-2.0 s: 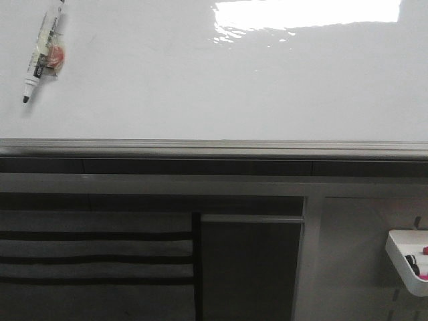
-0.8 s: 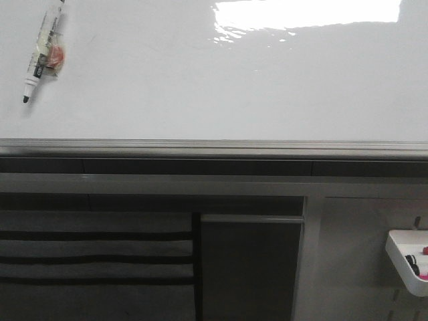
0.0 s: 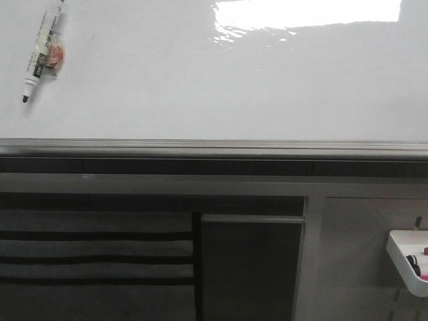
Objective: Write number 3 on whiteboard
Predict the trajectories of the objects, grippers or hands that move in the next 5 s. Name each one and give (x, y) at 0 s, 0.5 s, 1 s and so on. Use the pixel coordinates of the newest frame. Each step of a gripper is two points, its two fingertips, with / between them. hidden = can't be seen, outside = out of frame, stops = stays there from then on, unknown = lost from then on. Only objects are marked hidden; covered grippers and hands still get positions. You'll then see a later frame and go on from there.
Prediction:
black-tipped white marker with taped red magnet: (45, 47) (45, 47) (45, 47) (45, 47) (45, 47) (45, 47) (46, 47) (47, 46) (54, 41) (71, 30) (88, 19)
left black gripper: outside outside outside outside outside outside (23, 60)/(3, 68) (41, 73)/(23, 74) (51, 80)/(35, 75) (48, 77)/(37, 68) (46, 74)/(39, 61)

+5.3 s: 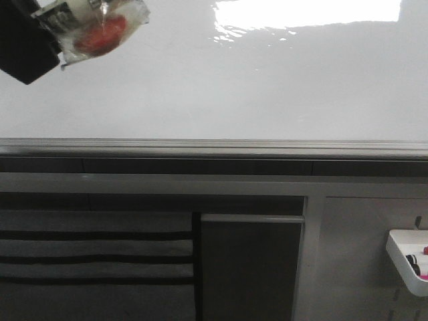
black-tipped white marker with taped red magnet: (99, 12) (108, 13) (107, 15) (111, 11) (115, 8) (115, 8) hidden hidden (317, 4) (274, 23) (273, 45)
left black gripper: (44, 72)/(40, 57) (53, 80)/(48, 64) (52, 80)/(47, 64) (58, 75)/(52, 59) (63, 71)/(56, 55) (64, 73)/(57, 57) outside outside outside outside outside
right black gripper: outside (148, 5)/(162, 23) (151, 0)/(164, 15) (151, 0)/(164, 16) (151, 0)/(165, 17) (151, 0)/(165, 17) outside outside outside (267, 24)/(286, 25) (275, 43)/(295, 44)

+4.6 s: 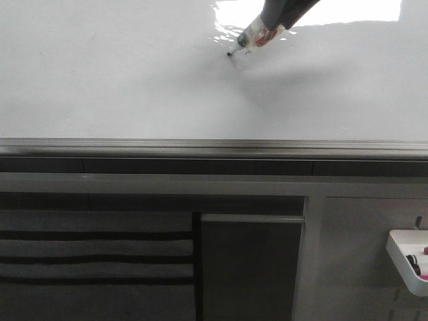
black-tipped white marker with taped red magnet: (263, 28) (275, 49) (280, 62) (233, 71) (247, 39) (261, 7) (243, 0) (216, 0) (121, 6) (97, 30) (72, 55)
left black gripper: outside outside outside outside outside (237, 56)/(226, 44) (223, 43)/(211, 33) (203, 27)/(192, 19) (116, 31)/(103, 26) (94, 51)/(80, 47) (73, 70)/(56, 67)
right black gripper: (267, 24)/(286, 25) (277, 48)/(298, 49) (281, 57)/(302, 58) (229, 74)/(250, 74) outside outside outside outside outside outside outside

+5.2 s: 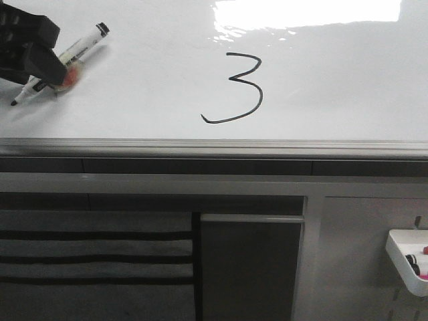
left black gripper: (64, 78)/(45, 76) (68, 81)/(41, 82) (74, 92)/(36, 96) outside outside outside outside outside outside outside outside

